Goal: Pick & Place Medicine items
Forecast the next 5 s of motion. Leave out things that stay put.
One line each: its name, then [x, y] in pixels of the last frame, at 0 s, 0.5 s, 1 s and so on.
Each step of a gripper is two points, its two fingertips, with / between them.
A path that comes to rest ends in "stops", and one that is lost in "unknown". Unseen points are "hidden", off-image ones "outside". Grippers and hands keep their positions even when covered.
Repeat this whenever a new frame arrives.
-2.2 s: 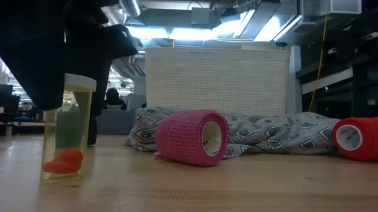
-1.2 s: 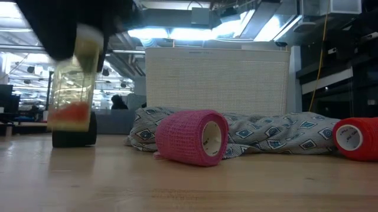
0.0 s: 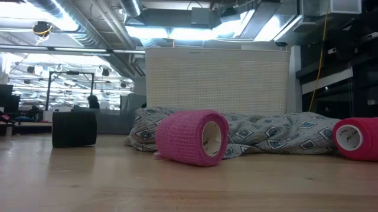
black robot gripper: outside outside outside outside outside outside outside [11, 26]/[45, 33] [41, 82]/[61, 72] [43, 106]/[63, 90] [56, 79]/[75, 72]

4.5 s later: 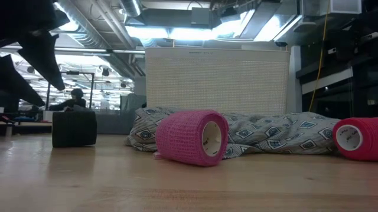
black bandage roll: [74, 129] [74, 129] [74, 129] [74, 129] [74, 129] [68, 125] [78, 80] [87, 36] [92, 47] [106, 76] [115, 101]
black robot gripper: [43, 106]/[63, 90] [56, 79]/[75, 72] [76, 75]/[87, 71] [99, 87]/[100, 81] [87, 122]/[86, 118] [75, 125]/[77, 119] [79, 83]/[83, 79] [85, 38]/[92, 36] [90, 50]/[97, 48] [103, 79]/[112, 77] [113, 105]/[121, 103]

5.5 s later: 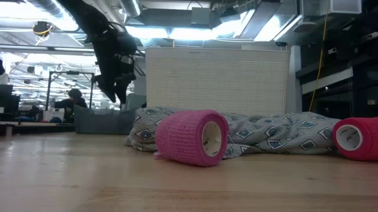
pink bandage roll: [192, 138] [192, 138] [192, 138] [192, 138] [192, 138] [192, 138] [191, 138] [188, 137] [196, 124] [185, 26] [121, 7]
black robot gripper: [114, 102]/[124, 104] [128, 78]/[137, 74] [118, 31]/[126, 30] [129, 30]/[137, 32] [133, 69]/[160, 68] [166, 101]/[201, 92] [176, 130]/[208, 122] [163, 140]/[195, 131] [168, 140]/[195, 127] [163, 39]/[186, 37] [102, 8]/[127, 7]

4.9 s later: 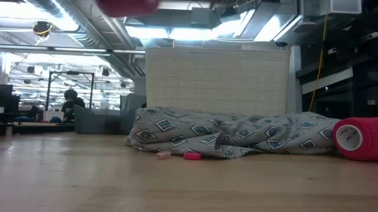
pink bandage roll: [127, 0] [98, 33] [95, 47] [104, 57] [115, 81] hidden hidden hidden hidden hidden hidden
black robot gripper: [106, 0]/[133, 0] [84, 40]/[104, 35] [89, 54]/[100, 48] [102, 63]/[108, 58] [114, 87]/[117, 83] [115, 104]/[121, 103] [115, 107]/[124, 108] [122, 79]/[130, 76] [117, 35]/[122, 30] [129, 10]/[143, 5] [187, 9]/[205, 0]

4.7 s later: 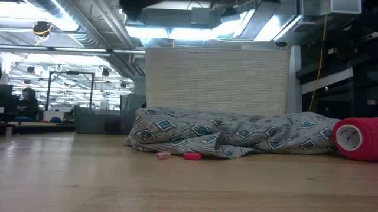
red bandage roll: [361, 139] [361, 139] [361, 139] [361, 139] [361, 139] [362, 139] [371, 120] [374, 43] hidden hidden hidden
black robot gripper: [139, 6]/[159, 0] [220, 12]/[235, 0] [291, 42]/[322, 23] [337, 77]/[376, 62] [351, 106]/[377, 101] [351, 140]/[377, 140] [361, 128]/[377, 126] [363, 52]/[377, 43] outside outside outside

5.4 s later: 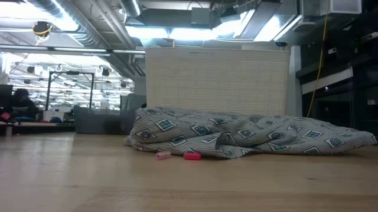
red bandage roll: hidden hidden [28, 18] [63, 36] [78, 47] [115, 49] [114, 84] [108, 104] [108, 110] [109, 117] [96, 122]
black robot gripper: outside outside [22, 14]/[29, 11] [61, 33]/[65, 32] [78, 44]/[81, 42] [115, 47]/[118, 45] [115, 82]/[117, 79] [108, 102]/[112, 100] [105, 104]/[112, 103] [101, 106]/[112, 106] [118, 82]/[128, 79]

